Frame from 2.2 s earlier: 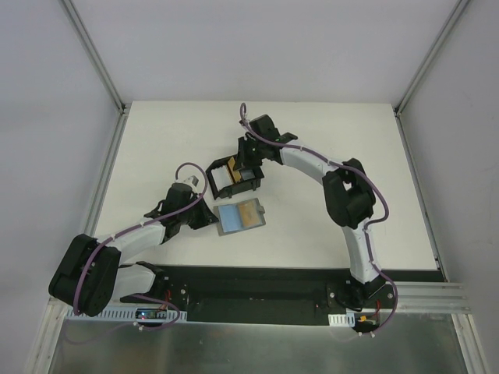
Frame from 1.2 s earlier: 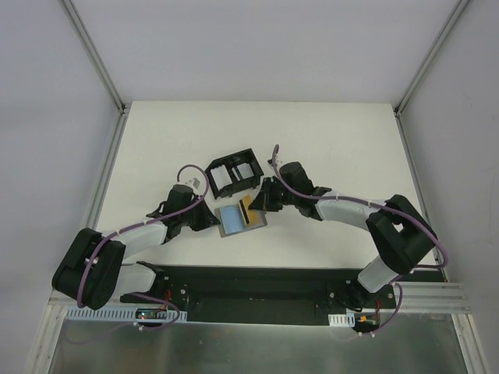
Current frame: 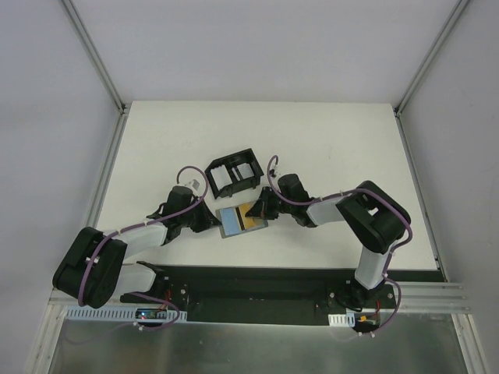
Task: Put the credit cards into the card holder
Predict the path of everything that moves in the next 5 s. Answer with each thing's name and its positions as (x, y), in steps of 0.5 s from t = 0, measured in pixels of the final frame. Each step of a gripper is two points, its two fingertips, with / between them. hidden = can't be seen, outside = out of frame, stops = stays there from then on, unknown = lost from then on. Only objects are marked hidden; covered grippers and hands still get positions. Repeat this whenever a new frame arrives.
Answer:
gold credit card: (247, 216) (247, 216) (247, 216) (248, 214) (245, 213) (243, 216) (241, 218) (238, 220) (235, 221) stops
robot's right gripper: (246, 215)/(246, 215) (245, 214)/(245, 214) (246, 215)/(246, 215) (248, 211)/(248, 211) (246, 214)/(246, 214) (245, 216)/(245, 216) (239, 218)/(239, 218) (240, 218)/(245, 219) (232, 222)/(237, 222) (235, 221)/(243, 220) (227, 222)/(238, 218)

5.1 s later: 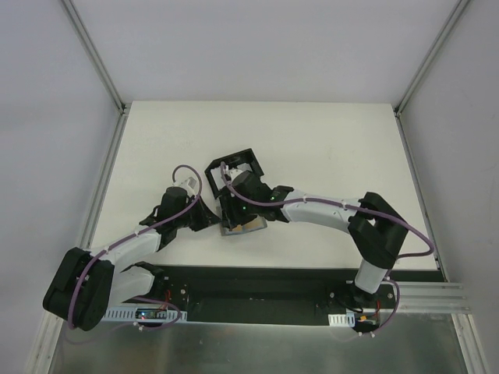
gold credit card: (234, 221) hidden hidden hidden (249, 216) stops
black card tray with white cards: (234, 174) (234, 174) (234, 174) (234, 174) (234, 174) (234, 174) (234, 174) (234, 174) (235, 174) (241, 175) (246, 176)
robot's right gripper: (223, 224)/(234, 219) (224, 232)/(235, 225) (226, 229)/(236, 222) (230, 226)/(239, 221) (238, 219)/(246, 216) (254, 216)/(263, 213) (246, 199)/(257, 196) (238, 182)/(250, 180) (228, 170)/(240, 169) (226, 171)/(238, 170) (242, 177)/(255, 177)

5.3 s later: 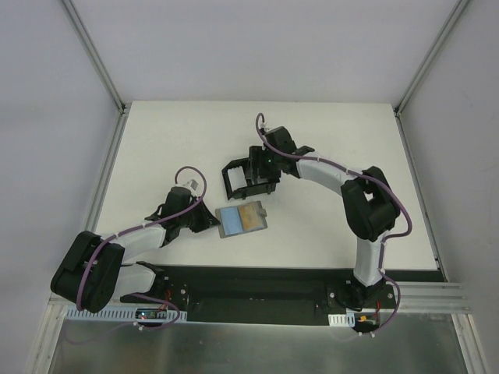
robot's right gripper: (247, 176)/(261, 176) (239, 169)/(253, 169) (233, 178)/(247, 177) (235, 177)/(244, 177) (237, 177)/(242, 177) (240, 174)/(241, 174) (245, 174)/(245, 174) (242, 180)/(242, 180) (244, 179)/(244, 179) (248, 162)/(248, 162) (261, 167)/(261, 167)

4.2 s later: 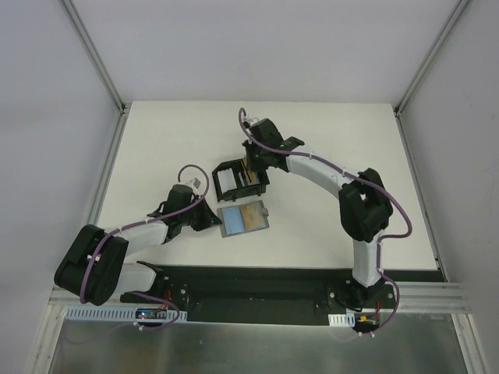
gold credit card: (252, 216) (252, 216) (251, 218) (253, 223) (255, 226) stops
gold credit card: (249, 169) hidden hidden (257, 207) (252, 222) (252, 222) (252, 219) (253, 223) (252, 225) stops
robot's right gripper: (248, 169)/(248, 169) (252, 163)/(252, 163) (268, 171)/(268, 171) (259, 206)/(259, 206) (251, 222)/(251, 222) (249, 220)/(249, 220) (250, 217)/(250, 217) (248, 223)/(248, 223) (247, 224)/(247, 224) stops

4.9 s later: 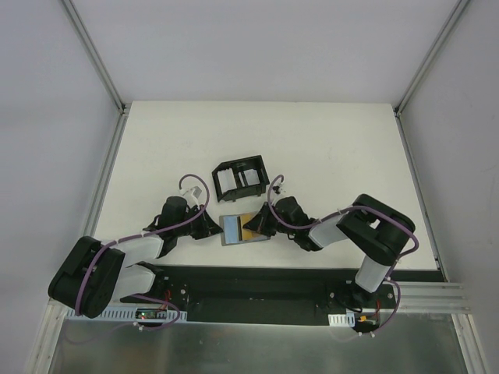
gold credit card: (249, 227) (250, 227) (251, 226) (253, 226) (254, 225) (255, 224) (262, 224) (269, 219) (268, 220) (262, 223) (249, 218)
robot's right gripper: (244, 226)/(244, 226) (244, 226)/(247, 227) (245, 226)/(248, 227) (243, 226)/(249, 226) (246, 226)/(250, 226) (251, 225)/(251, 225) (260, 226)/(260, 226) (269, 218)/(269, 218) (266, 221)/(266, 221) (260, 225)/(260, 225) (247, 218)/(247, 218)

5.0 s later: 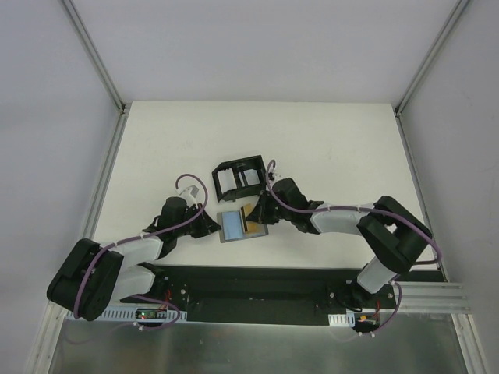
gold credit card: (249, 218) (246, 217) (248, 220) (249, 222) (246, 222) (243, 222) (245, 222) (244, 223) (240, 224) (235, 227) (235, 227)
robot's right gripper: (247, 218)/(247, 218) (243, 218)/(243, 218) (245, 223)/(245, 223) (243, 224)/(243, 224) (242, 224)/(242, 224) (237, 224)/(237, 224) (241, 223)/(246, 224) (238, 224)/(245, 223) (233, 227)/(241, 227) (229, 228)/(236, 227) (231, 227)/(240, 225)

